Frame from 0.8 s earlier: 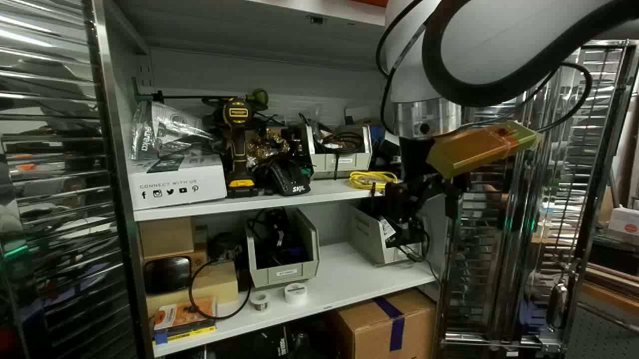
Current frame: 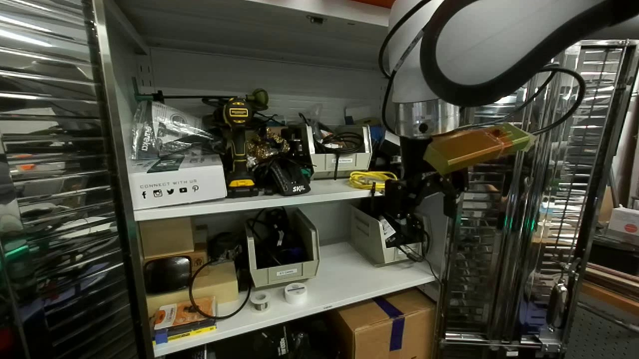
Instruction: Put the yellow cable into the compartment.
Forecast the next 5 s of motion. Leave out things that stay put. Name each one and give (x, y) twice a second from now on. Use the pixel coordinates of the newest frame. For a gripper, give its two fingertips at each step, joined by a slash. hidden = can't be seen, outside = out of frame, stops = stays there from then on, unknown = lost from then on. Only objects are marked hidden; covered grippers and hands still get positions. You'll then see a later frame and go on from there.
coiled yellow cable: (372, 181) (372, 181) (372, 181) (372, 181) (372, 181) (369, 182) (365, 179) (358, 157) (361, 124) (352, 129) (343, 133)
gripper: (446, 216)/(407, 233) (430, 207)/(391, 209) (421, 190)/(385, 182) (406, 187)/(376, 176) (388, 189)/(366, 181) (390, 193)/(383, 192) (389, 183)/(384, 182) (383, 158)/(377, 156) (387, 127)/(383, 125) (376, 117)/(373, 115) (359, 120)/(356, 118)

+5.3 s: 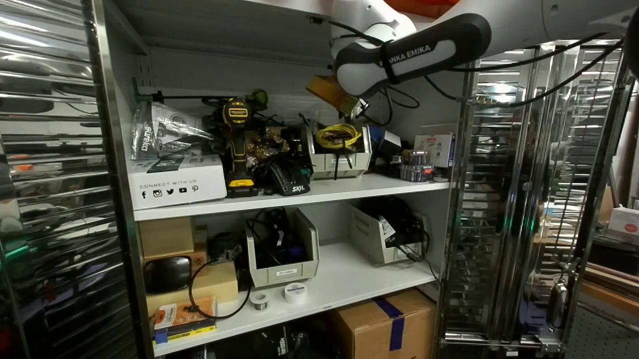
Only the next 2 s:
gripper: (350, 121)/(343, 117) (357, 126)/(335, 116) (356, 132)/(324, 123) (405, 156)/(364, 147) (532, 149)/(487, 143)

